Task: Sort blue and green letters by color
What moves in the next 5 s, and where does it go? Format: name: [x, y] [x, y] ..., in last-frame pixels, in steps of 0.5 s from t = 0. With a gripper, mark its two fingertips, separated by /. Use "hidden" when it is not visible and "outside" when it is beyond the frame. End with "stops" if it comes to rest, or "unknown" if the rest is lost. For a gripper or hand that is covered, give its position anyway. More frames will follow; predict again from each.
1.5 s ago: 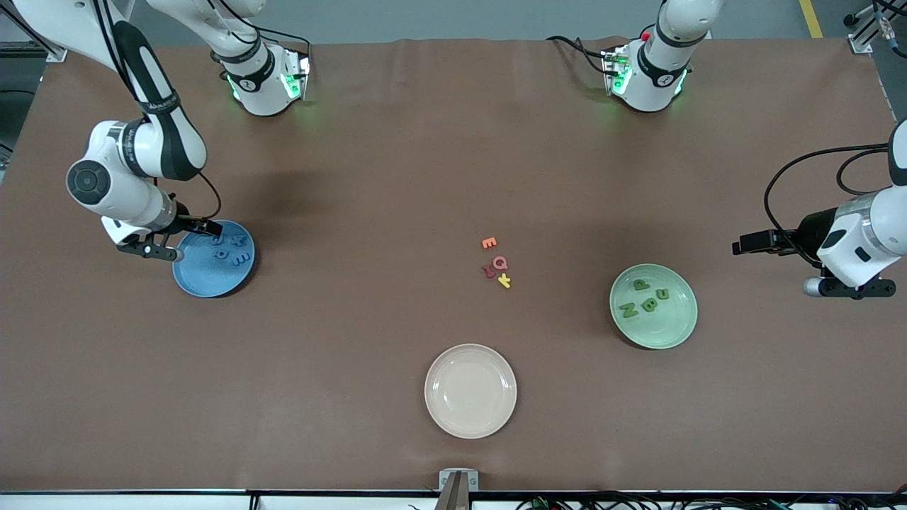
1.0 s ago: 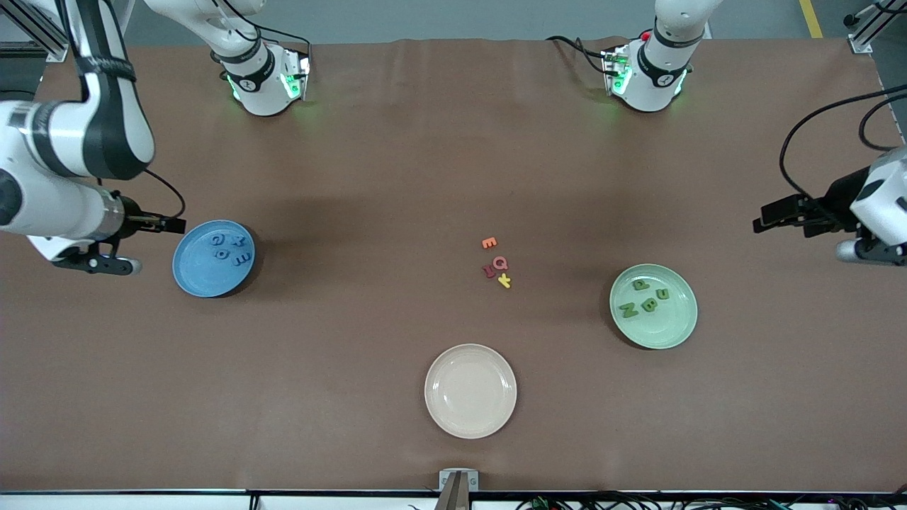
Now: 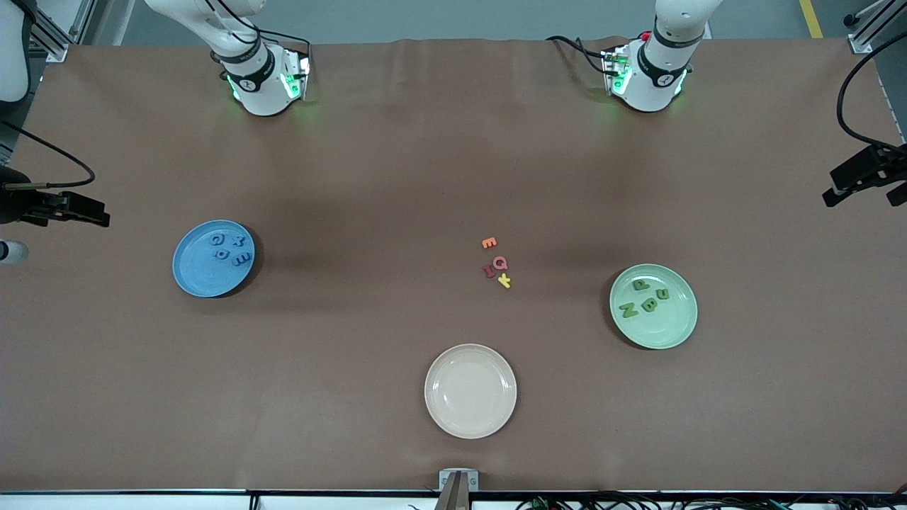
robot's left gripper: [827, 203]/[887, 202] [832, 205]/[895, 205] [830, 205]/[894, 205] [820, 205]/[882, 206] [824, 205]/[886, 205] [818, 203]/[881, 205] [800, 201]/[863, 203] stops
robot's right gripper: [50, 221]/[107, 221] [51, 223]/[108, 224] [43, 223]/[100, 224] [49, 209]/[105, 209] [36, 164]/[93, 163] [45, 159]/[102, 157] [33, 151]/[92, 149] [17, 143]/[78, 140] [24, 143]/[85, 141] [33, 149]/[93, 150] [31, 154]/[91, 153]

